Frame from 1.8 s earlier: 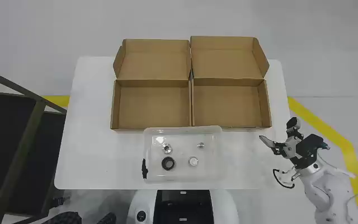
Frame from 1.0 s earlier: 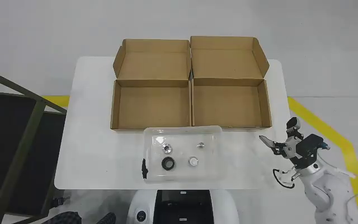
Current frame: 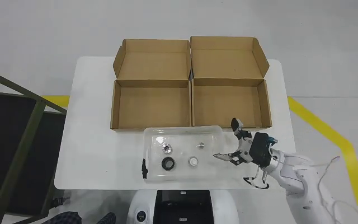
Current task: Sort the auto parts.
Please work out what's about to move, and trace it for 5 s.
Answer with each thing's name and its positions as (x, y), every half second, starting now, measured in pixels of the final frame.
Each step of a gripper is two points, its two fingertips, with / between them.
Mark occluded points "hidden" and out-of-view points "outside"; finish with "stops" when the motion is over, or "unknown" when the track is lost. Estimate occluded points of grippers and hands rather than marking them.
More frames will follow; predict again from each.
white spray bottle: (193, 162) (193, 162) (193, 162) (193, 162) (193, 162) (193, 160) (195, 144) (203, 122) (222, 105) (235, 96) (224, 104)
robot's right gripper: (213, 157)/(229, 120) (196, 177)/(205, 136) (192, 179)/(199, 140) (191, 173)/(196, 144) (189, 172)/(192, 150) (188, 165)/(190, 154) (190, 150)/(193, 139) (198, 126)/(203, 116) (222, 104)/(227, 94) (235, 98)/(240, 87) (214, 111)/(219, 101)

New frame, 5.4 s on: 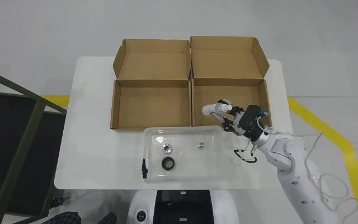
white spray bottle: (215, 109) (213, 107) (211, 104) (208, 102) stops
robot's right gripper: (211, 112)/(217, 103) (208, 109)/(214, 101) (206, 106)/(211, 98) (201, 108)/(211, 94) (202, 111)/(223, 81) (197, 143)/(210, 105) (195, 174)/(199, 133) (198, 172)/(202, 135) (198, 165)/(200, 136) (198, 156)/(200, 140) (198, 147)/(199, 142)

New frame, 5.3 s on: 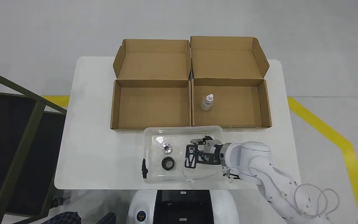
small clear bottle with silver cap: (195, 145) (190, 138) (190, 130) (198, 122) (206, 113) (213, 108) (218, 110) (222, 111) (224, 111) (223, 108) (221, 107)
robot's right gripper: (193, 148)/(193, 143) (184, 144)/(185, 139) (188, 131)/(190, 126) (199, 117)/(202, 111) (209, 110)/(212, 105) (211, 112)/(214, 106) (204, 116)/(207, 110) (216, 115)/(219, 110) (224, 113)/(227, 109) (220, 110)/(223, 106) (218, 108)/(220, 105)

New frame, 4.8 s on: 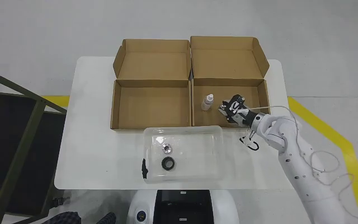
robot's right gripper: (219, 108)/(221, 105) (215, 111)/(220, 103) (215, 109)/(227, 93) (209, 121)/(226, 93) (189, 156)/(200, 118) (182, 173)/(185, 137) (179, 176)/(179, 148) (175, 178)/(174, 151) (170, 181)/(168, 154) (166, 178)/(163, 156) (165, 172)/(164, 156)

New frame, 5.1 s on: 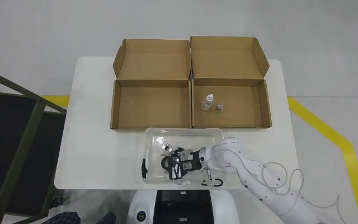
black cylindrical sleeve: (168, 164) (172, 158) (184, 142) (195, 131) (201, 127) (202, 124) (194, 120) (185, 117) (179, 113) (177, 111) (177, 111)
robot's right gripper: (165, 172)/(164, 155) (169, 168)/(168, 149) (180, 151)/(182, 132) (190, 139)/(194, 119) (196, 135)/(201, 116) (199, 134)/(204, 114) (190, 139)/(193, 120) (178, 130)/(182, 113) (173, 120)/(177, 104) stops

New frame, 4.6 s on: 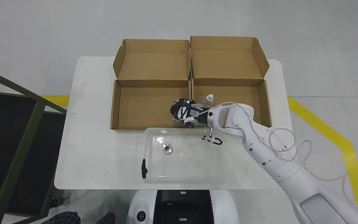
silver metal flange: (167, 149) (167, 149) (167, 149) (167, 149) (167, 149) (167, 149) (167, 149) (167, 149) (167, 149) (166, 148) (177, 128)
robot's right gripper: (172, 118)/(176, 103) (172, 118)/(176, 104) (170, 119)/(176, 100) (165, 127)/(172, 96) (165, 159)/(168, 123) (166, 172)/(167, 139) (166, 168)/(167, 141) (164, 164)/(166, 140) (164, 153)/(164, 143) (162, 153)/(163, 142) (173, 134)/(176, 121)

